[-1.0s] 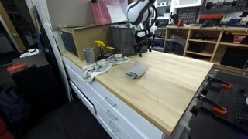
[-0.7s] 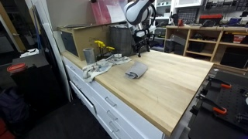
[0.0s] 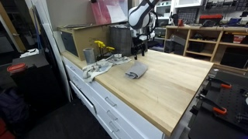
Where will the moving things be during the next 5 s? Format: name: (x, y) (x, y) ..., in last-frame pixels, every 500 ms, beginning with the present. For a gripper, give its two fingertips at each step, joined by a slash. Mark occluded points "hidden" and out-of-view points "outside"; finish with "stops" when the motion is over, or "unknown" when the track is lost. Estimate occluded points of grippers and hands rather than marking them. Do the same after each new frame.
folded gray cloth: (136, 70) (136, 71) (136, 71) (134, 73) (128, 78) (123, 81) stops
gripper: (143, 56)/(136, 60) (140, 65)/(137, 68) (139, 68)/(136, 72) (137, 71)/(134, 75) (130, 77)/(128, 82) (125, 79)/(123, 85) (126, 68)/(125, 74) (132, 56)/(131, 62) (142, 44)/(138, 50) (150, 32)/(146, 38) (153, 23)/(148, 28)

